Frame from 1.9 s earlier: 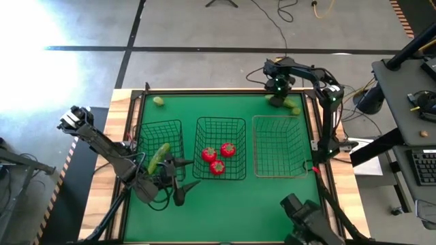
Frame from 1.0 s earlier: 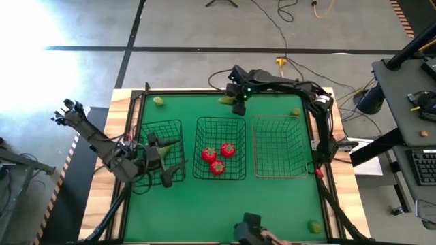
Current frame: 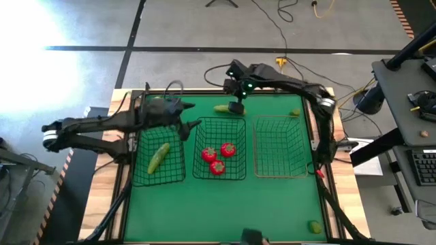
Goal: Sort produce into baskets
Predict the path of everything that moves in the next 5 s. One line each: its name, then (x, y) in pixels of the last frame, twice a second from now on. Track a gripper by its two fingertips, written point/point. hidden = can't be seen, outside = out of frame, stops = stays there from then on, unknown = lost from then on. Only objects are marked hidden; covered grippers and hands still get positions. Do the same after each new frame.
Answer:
green cucumber: (230, 110) (230, 110) (230, 110) (230, 110) (229, 110) (229, 109) (229, 108) (229, 104) (213, 113) (186, 134) (159, 154)
robot's left gripper: (195, 106)/(201, 120) (217, 95)/(220, 108) (225, 97)/(225, 105) (223, 103)/(221, 113) (224, 104)/(222, 115) (224, 103)/(224, 114) (220, 105)/(220, 113) (218, 107)/(218, 110) (213, 98)/(213, 101) (175, 135)/(175, 139) (147, 163)/(150, 166)
robot's right gripper: (229, 107)/(231, 93) (250, 140)/(249, 124) (269, 148)/(267, 132) (270, 145)/(270, 131) (270, 144)/(269, 129) (270, 142)/(270, 127) (270, 142)/(270, 127) (269, 143)/(269, 127) (269, 142)/(269, 127) (269, 141)/(269, 124) (264, 156)/(262, 139)

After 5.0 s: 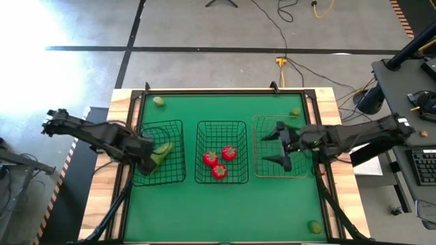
green cucumber: (159, 154) (163, 156) (168, 158) stops
robot's left gripper: (147, 163)/(150, 166) (146, 163)/(150, 168) (164, 154)/(168, 164) (172, 161)/(175, 175) (176, 171)/(178, 184) (169, 184)/(168, 197) (163, 182)/(162, 195) (161, 175)/(159, 188) (163, 168)/(162, 180) (163, 168)/(163, 181) (165, 167)/(166, 180)
robot's right gripper: (264, 156)/(262, 139) (269, 153)/(271, 138) (285, 112)/(299, 107) (287, 98)/(302, 100) (287, 105)/(300, 110) (285, 109)/(294, 114) (289, 106)/(295, 110) (290, 104)/(294, 106) (278, 87)/(284, 88) (272, 136)/(276, 134) (271, 153)/(275, 150)

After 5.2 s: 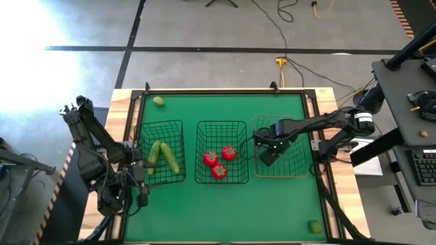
robot's left gripper: (165, 167)/(167, 181) (166, 166)/(168, 179) (166, 166)/(168, 179) (167, 166)/(170, 179) (168, 163)/(171, 176) (173, 171)/(178, 184) (175, 174)/(179, 186) (175, 176)/(179, 188) (175, 175)/(179, 188) (175, 175)/(179, 188) (176, 167)/(180, 179)
robot's right gripper: (272, 156)/(275, 152) (268, 155)/(275, 148) (262, 170)/(268, 160) (280, 213)/(281, 199) (305, 231)/(309, 216) (311, 236)/(319, 222) (312, 237)/(322, 224) (310, 240)/(320, 227) (312, 241)/(318, 232) (299, 237)/(303, 228) (272, 177)/(275, 168)

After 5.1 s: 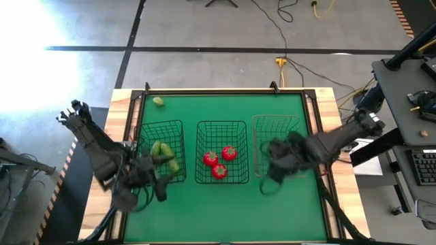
robot's left gripper: (176, 160)/(181, 171) (169, 116)/(177, 122) (163, 101)/(171, 106) (155, 97)/(164, 100) (154, 98)/(163, 100) (154, 99)/(163, 99) (158, 99)/(166, 96) (163, 95)/(172, 94) (153, 98)/(166, 95) (151, 102)/(163, 98) (154, 103)/(165, 99)
robot's right gripper: (272, 162)/(277, 154) (266, 148)/(270, 141) (267, 152)/(272, 147) (263, 152)/(271, 143) (258, 160)/(266, 147) (262, 175)/(268, 161) (264, 176)/(268, 160) (267, 171)/(271, 155) stops

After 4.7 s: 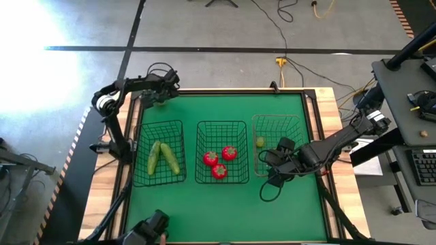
pale green lime: (160, 101) (162, 100) (167, 102) hidden hidden (264, 142) hidden hidden hidden (256, 147) (256, 147)
robot's left gripper: (152, 103)/(164, 99) (156, 102)/(165, 100) (159, 104)/(165, 106) (185, 94)/(191, 96) (240, 116)/(244, 123) (267, 137)/(269, 144) (274, 142)/(275, 149) (269, 142)/(271, 149) (269, 139)/(273, 150) (271, 146)/(272, 153) (235, 154)/(235, 155)
robot's right gripper: (266, 170)/(271, 154) (267, 170)/(271, 154) (271, 169)/(277, 153) (279, 165)/(285, 150) (287, 172)/(294, 156) (289, 174)/(295, 157) (290, 173)/(296, 156) (289, 171)/(296, 155) (290, 171)/(296, 155) (283, 169)/(288, 152) (264, 162)/(265, 152)

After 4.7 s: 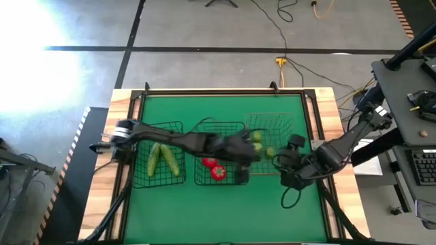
robot's left gripper: (262, 156)/(262, 157) (211, 141)/(211, 141) (182, 141)/(182, 141) (173, 140)/(173, 140) (170, 141)/(170, 141) (170, 143)/(170, 143) (173, 148)/(173, 148) stops
robot's right gripper: (276, 168)/(280, 151) (254, 156)/(254, 154) (260, 152)/(260, 152) (285, 143)/(285, 143) (296, 141)/(296, 141) (286, 146)/(286, 146) (277, 140)/(277, 139) (274, 140)/(274, 140) stops

